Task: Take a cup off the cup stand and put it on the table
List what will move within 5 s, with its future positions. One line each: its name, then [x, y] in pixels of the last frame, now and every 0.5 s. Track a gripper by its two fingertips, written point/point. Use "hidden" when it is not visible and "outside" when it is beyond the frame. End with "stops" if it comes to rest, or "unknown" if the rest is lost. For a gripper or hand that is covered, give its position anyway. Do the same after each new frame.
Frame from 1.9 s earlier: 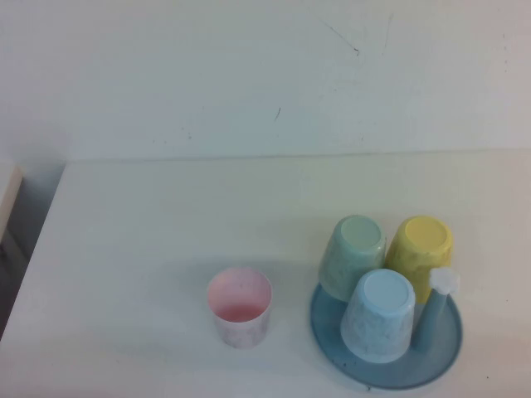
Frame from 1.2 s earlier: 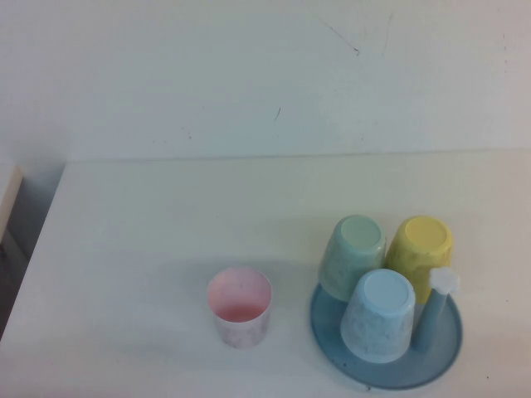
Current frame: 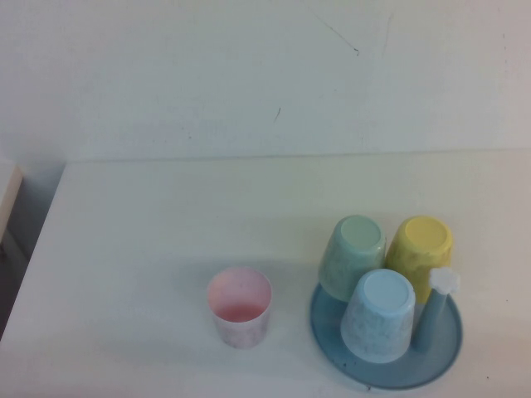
right gripper: outside outside outside outside outside outside outside [432, 217]/[435, 207] [408, 253]/[428, 201] [404, 258]/[426, 208] [408, 247]/[426, 202]

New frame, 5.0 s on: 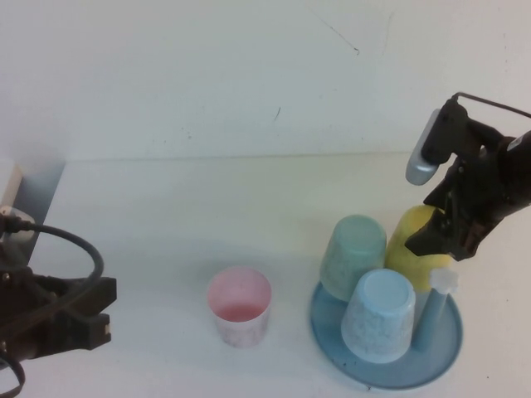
yellow cup: [420, 248] [349, 232] [278, 216] [207, 200] [197, 197] [143, 265] [121, 274] [136, 284] [151, 294] [166, 304] [166, 304]
left gripper: [109, 328]/[115, 289] [139, 288]/[137, 261] [169, 248]/[159, 234] [199, 207]/[181, 206] [196, 207]/[179, 204] [161, 265]/[146, 259] [153, 272]/[133, 264] [157, 261]/[142, 253] [162, 250]/[150, 243] [166, 239]/[159, 232] [126, 262]/[118, 254]
right gripper: [408, 247]/[426, 202] [349, 221]/[362, 180] [290, 196]/[299, 159] [231, 170]/[236, 137] [230, 176]/[241, 138] [290, 131]/[288, 121] [397, 189]/[392, 179] outside outside outside outside

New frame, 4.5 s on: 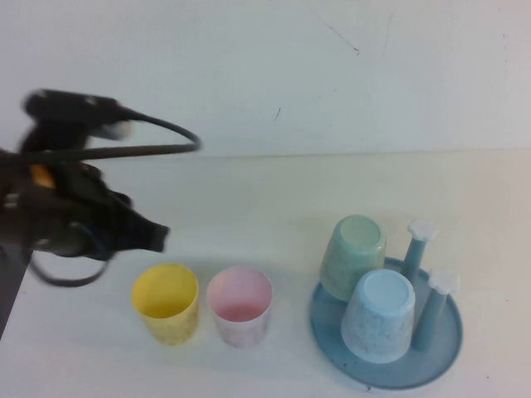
left gripper: [166, 239]/[159, 232] [126, 262]/[118, 254] [85, 285]/[77, 276] [45, 308]/[37, 298] outside outside outside outside outside outside outside

